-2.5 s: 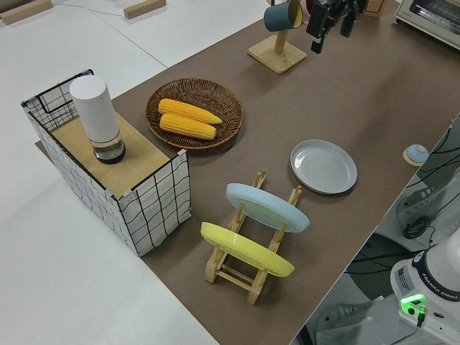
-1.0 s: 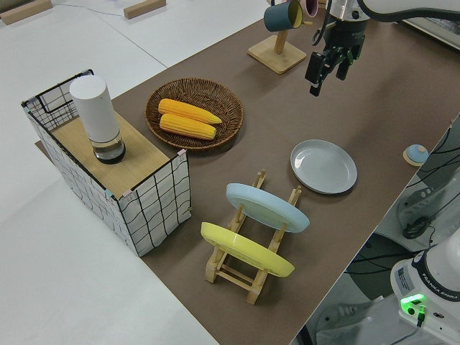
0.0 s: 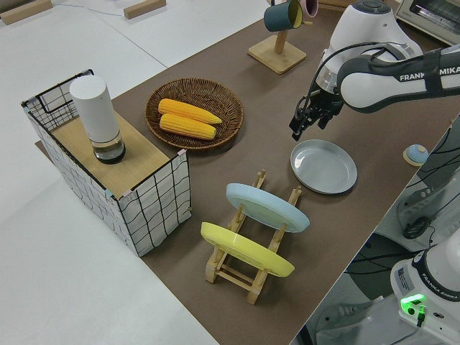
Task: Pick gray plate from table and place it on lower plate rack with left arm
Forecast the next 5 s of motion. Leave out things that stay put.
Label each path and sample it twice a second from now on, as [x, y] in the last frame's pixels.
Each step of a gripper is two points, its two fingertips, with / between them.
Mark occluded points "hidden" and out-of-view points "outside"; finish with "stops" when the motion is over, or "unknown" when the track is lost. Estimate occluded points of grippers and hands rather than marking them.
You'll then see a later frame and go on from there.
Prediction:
gray plate: [323, 167] [323, 167] [323, 167] [320, 164] [314, 159] [308, 153] [326, 125] [346, 95] [342, 94] [332, 99] [323, 105]
robot's left gripper: [319, 127]/[296, 138] [310, 137]/[284, 140] [300, 153]/[273, 154] [297, 156]/[273, 157] [281, 159]/[281, 159] [275, 162]/[275, 162] [289, 144]/[289, 144] [306, 110]/[306, 110] [310, 90]/[310, 90] [320, 87]/[320, 87] [316, 102]/[316, 102]

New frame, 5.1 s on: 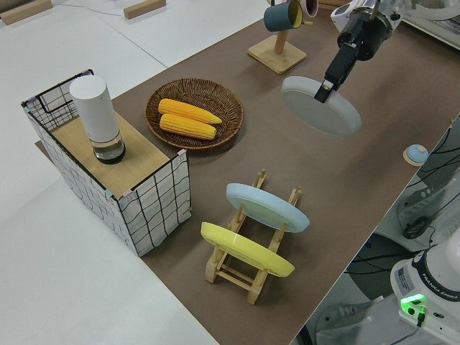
gray plate: [321, 106] [312, 121] [304, 134] [298, 141] [293, 150] [290, 160] [288, 167] [287, 170] [286, 173] [285, 174] [283, 176]
robot's left gripper: [315, 103]/[315, 103] [315, 118]/[315, 118] [314, 135]/[314, 135] [311, 140]/[311, 140] [309, 148]/[309, 148] [305, 160]/[305, 160] [303, 168]/[303, 168] [302, 170]/[302, 170] [301, 171]/[301, 171] [300, 171]/[300, 171] [293, 175]/[306, 169]

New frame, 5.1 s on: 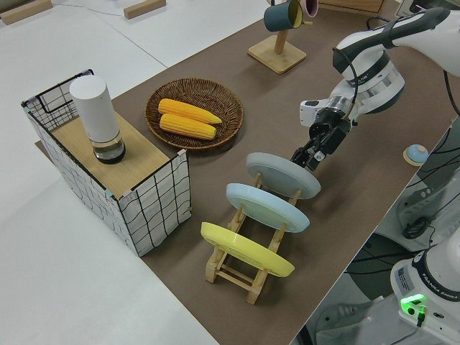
robot's left gripper: [292, 175]/[308, 168] [289, 172]/[315, 160] [294, 138]/[318, 123] [307, 83]/[324, 68] [324, 50]/[325, 39] [320, 39]/[306, 54] [325, 28]/[308, 44] [331, 25]/[313, 41] [324, 28]/[302, 43] [326, 25]/[299, 38] [324, 33]/[296, 45]

